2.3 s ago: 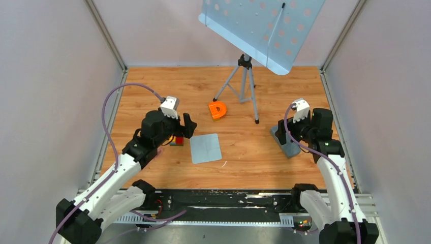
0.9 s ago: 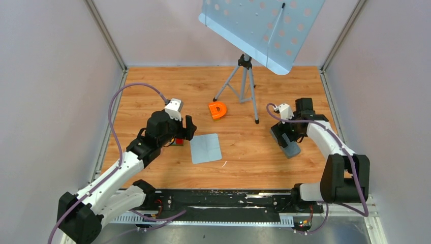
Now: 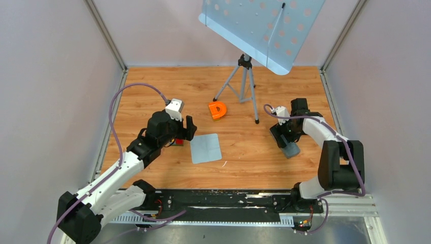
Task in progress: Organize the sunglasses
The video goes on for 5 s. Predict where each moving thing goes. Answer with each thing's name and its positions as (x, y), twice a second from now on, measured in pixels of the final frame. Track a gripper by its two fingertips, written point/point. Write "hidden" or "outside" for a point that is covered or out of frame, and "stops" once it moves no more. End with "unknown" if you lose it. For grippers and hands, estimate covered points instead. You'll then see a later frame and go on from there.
grey glasses case with green lining: (286, 142) (286, 142) (279, 140) (272, 142) (269, 146) (265, 150) (265, 150) (265, 150) (266, 150) (267, 147) (268, 145)
robot's left gripper: (182, 123)/(196, 127) (182, 123)/(196, 127) (188, 121)/(202, 126) (191, 120)/(204, 125) (187, 124)/(201, 129) (186, 125)/(200, 130) (186, 125)/(200, 131) (186, 125)/(200, 131) (186, 125)/(200, 131) (186, 125)/(200, 131) (182, 123)/(197, 129)
robot's right gripper: (279, 146)/(290, 137) (280, 145)/(290, 138) (275, 141)/(285, 132) (266, 155)/(271, 144) (265, 156)/(270, 145) (264, 156)/(269, 145) (263, 157)/(269, 145) (262, 156)/(268, 144) (262, 156)/(269, 145) (263, 155)/(269, 144) (265, 150)/(271, 138)

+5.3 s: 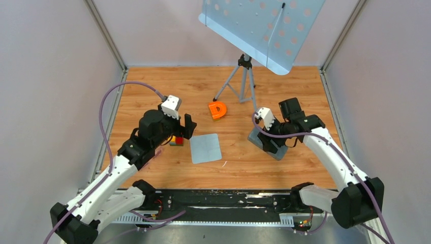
grey glasses case with green lining: (268, 143) (260, 140) (245, 136) (246, 133) (247, 131) (248, 129) (248, 131) (248, 131) (247, 131) stops
robot's left gripper: (180, 116)/(196, 123) (186, 112)/(202, 118) (211, 120)/(221, 126) (233, 123)/(240, 131) (236, 123)/(242, 130) (230, 130)/(239, 137) (236, 120)/(245, 129) (240, 121)/(248, 128) (233, 122)/(243, 128) (231, 122)/(243, 125) (222, 130)/(237, 131)
robot's right gripper: (264, 149)/(271, 137) (257, 145)/(263, 134) (245, 140)/(247, 132) (242, 134)/(243, 128) (245, 133)/(244, 129) (249, 132)/(248, 128) (248, 134)/(248, 130) (249, 133)/(248, 129) stops

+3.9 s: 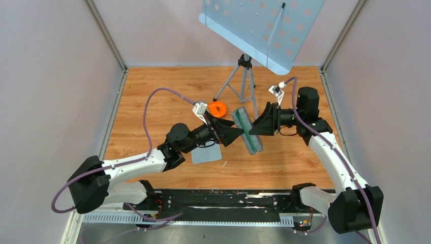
grey glasses case with green lining: (247, 131) (246, 130) (245, 130) (245, 136) (246, 146) (246, 157) (246, 163) (246, 166) (245, 166) (242, 166) (229, 178)
robot's left gripper: (234, 122)/(243, 129) (232, 122)/(243, 126) (223, 127)/(237, 128) (213, 127)/(228, 132) (216, 131)/(224, 151) (241, 128)/(240, 147) (241, 148)/(238, 161) (242, 152)/(239, 160) (240, 156)/(239, 161) (239, 156)/(238, 160) (234, 160)/(234, 163)
robot's right gripper: (249, 132)/(248, 128) (249, 129)/(250, 125) (250, 130)/(250, 126) (249, 134)/(250, 130) (249, 141)/(250, 139) (246, 153)/(246, 150) (245, 159)/(245, 155) (245, 162)/(245, 158) (245, 162)/(245, 158) (245, 159)/(245, 154) (249, 148)/(251, 141)

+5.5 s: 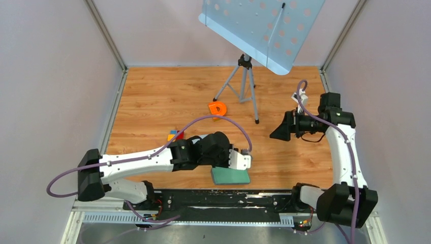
grey glasses case with green lining: (230, 172) (244, 154) (255, 142) (260, 138) stops
robot's left gripper: (232, 154)/(231, 156) (248, 135)/(248, 137) (255, 129)/(255, 131) (257, 126)/(257, 128) (260, 126)/(260, 129) (260, 123)/(261, 129) (244, 111)/(250, 123) (208, 130)/(215, 136) (188, 127)/(194, 130) (189, 132)/(195, 134) (189, 133)/(194, 135)
robot's right gripper: (270, 135)/(279, 130) (291, 139)/(305, 133) (292, 142)/(306, 135) (290, 143)/(301, 136) (288, 145)/(299, 138) (288, 147)/(298, 139) (288, 150)/(298, 140) (280, 154)/(284, 146) (252, 139)/(253, 134) (227, 128)/(228, 123) (222, 130)/(222, 126)

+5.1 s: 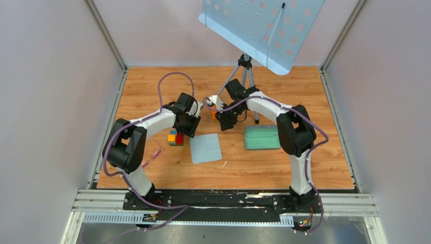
robot's left gripper: (189, 134)/(194, 136) (190, 136)/(193, 137) (192, 137)/(192, 137) (193, 137)/(193, 137) (193, 137)/(193, 137) (193, 137)/(193, 137) (193, 137)/(193, 137) (193, 137)/(193, 137) (194, 139)/(194, 139) (194, 137)/(194, 137) (193, 142)/(193, 142)
robot's right gripper: (221, 130)/(222, 126) (218, 133)/(219, 129) (216, 133)/(217, 129) (215, 134)/(216, 130) (215, 134)/(215, 130) (214, 138)/(214, 134) (214, 137)/(214, 134) (215, 135)/(215, 135) (215, 134)/(215, 134) (216, 134)/(216, 134) (217, 138)/(217, 138)

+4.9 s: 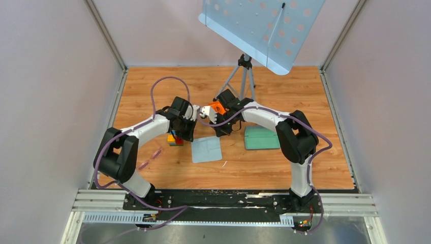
robot's left gripper: (193, 140)/(193, 140) (193, 144)/(193, 144) (193, 147)/(193, 147) (193, 150)/(193, 150) (194, 152)/(194, 152) (194, 152)/(194, 152) (194, 153)/(194, 153) (194, 154)/(194, 154) stops
robot's right gripper: (217, 136)/(217, 136) (218, 141)/(218, 141) (217, 146)/(217, 146) (218, 150)/(218, 150) (219, 149)/(219, 149) (218, 150)/(218, 150) (219, 152)/(219, 152) (219, 154)/(219, 154) stops

